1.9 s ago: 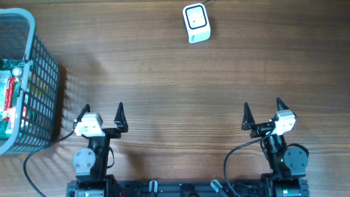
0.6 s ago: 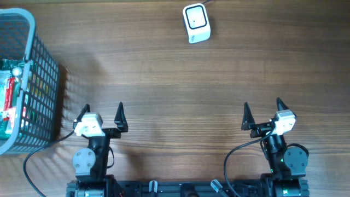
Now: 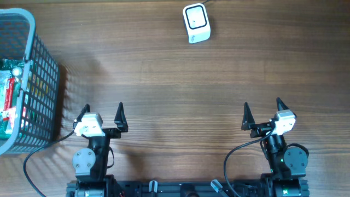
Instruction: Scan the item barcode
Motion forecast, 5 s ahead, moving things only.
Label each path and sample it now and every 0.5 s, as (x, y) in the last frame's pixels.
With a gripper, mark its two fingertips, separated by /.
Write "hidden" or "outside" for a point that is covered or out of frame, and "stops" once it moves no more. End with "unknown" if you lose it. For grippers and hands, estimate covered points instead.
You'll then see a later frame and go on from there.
robot's left gripper: (90, 105)/(119, 103) (90, 105)/(119, 103) (90, 105)/(119, 103) (90, 105)/(119, 103) (87, 104)/(116, 102) (52, 107)/(97, 115) (42, 73)/(87, 72) (29, 65)/(73, 54) (10, 48)/(49, 28) outside outside/(2, 81)

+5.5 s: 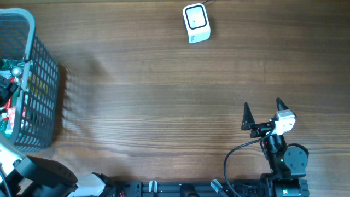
pink tissue pack: (13, 114) (13, 114) (14, 116) hidden hidden (44, 49) (133, 64) (200, 80) (204, 83) stops
green-lidded jar: (27, 117) (27, 117) (27, 117) hidden hidden (45, 54) (133, 69) (199, 86) (202, 89) (204, 88) (205, 88)
robot's left gripper: outside/(12, 87) outside/(13, 88) (8, 121)/(30, 99) (20, 125)/(40, 105) (26, 119)/(35, 111) outside (137, 53)/(151, 47) (195, 80)/(207, 75) (194, 84)/(206, 80) (193, 88)/(217, 82) (154, 39)/(186, 33)

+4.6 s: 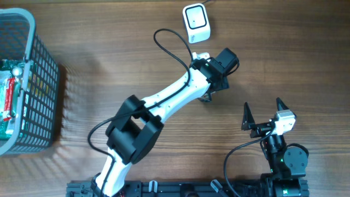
yellow bottle with silver cap: (31, 82) (31, 82) (31, 82) (31, 82) (23, 75) (9, 63) (64, 67) (172, 78) (182, 79) (179, 76) (178, 75)
robot's left gripper: (193, 86)/(218, 81) (126, 28)/(160, 23) outside (5, 82)/(29, 68) (23, 81)/(29, 78) (16, 76)/(23, 72) (20, 60)/(27, 54) (164, 70)/(171, 68) (172, 74)/(188, 68) (129, 32)/(160, 16) outside

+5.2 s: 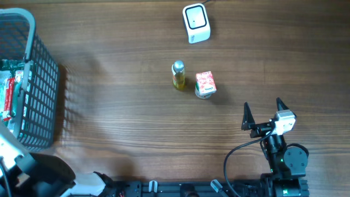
green 3M package: (12, 99) (12, 99) (12, 99) (12, 99) (10, 91) (6, 73) (1, 55) (83, 68) (144, 89) (142, 91) (142, 91)
red stick sachet: (9, 99) (9, 99) (9, 99) (9, 99) (10, 98) hidden hidden (76, 73) (143, 93) (144, 107) (144, 107)
pale teal packet: (2, 86) (2, 86) (2, 86) hidden hidden hidden hidden hidden (134, 86) (130, 89) (130, 89)
robot's left gripper: outside outside/(24, 93) outside/(24, 95) (4, 99)/(31, 96) (11, 95)/(32, 93) (19, 90)/(20, 89) outside (136, 76)/(137, 76) (139, 81)/(150, 81) (130, 82)/(155, 83) (88, 85)/(93, 83)

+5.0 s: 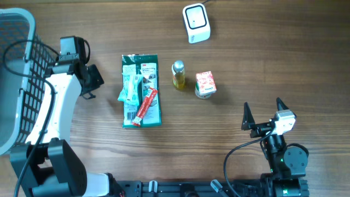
robot's left gripper: (88, 85)/(93, 83) (76, 86)/(100, 74) stops
robot's right gripper: (246, 103)/(275, 99) (246, 103)/(275, 99) (246, 103)/(275, 99) (246, 103)/(275, 99) (245, 103)/(271, 100) (254, 87)/(283, 88) (230, 94)/(249, 95) (216, 95)/(236, 95) (214, 87)/(230, 85) (206, 82)/(213, 80) (217, 76)/(217, 76)

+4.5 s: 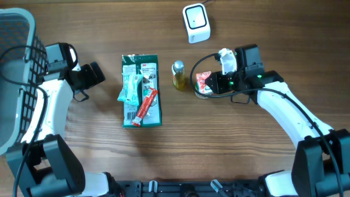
pink tissue pack: (206, 83) (210, 86) (215, 89) (206, 92) (197, 95) hidden hidden hidden hidden hidden (271, 86)
robot's right gripper: (206, 82)/(213, 80) (217, 76)/(217, 76) (219, 84)/(219, 84) (212, 87)/(212, 87) (200, 91)/(200, 90) (224, 46)/(225, 46) (201, 7)/(202, 7) (202, 9)/(202, 9) (279, 53)/(280, 53) (252, 67)/(277, 74) (192, 74)/(215, 77)

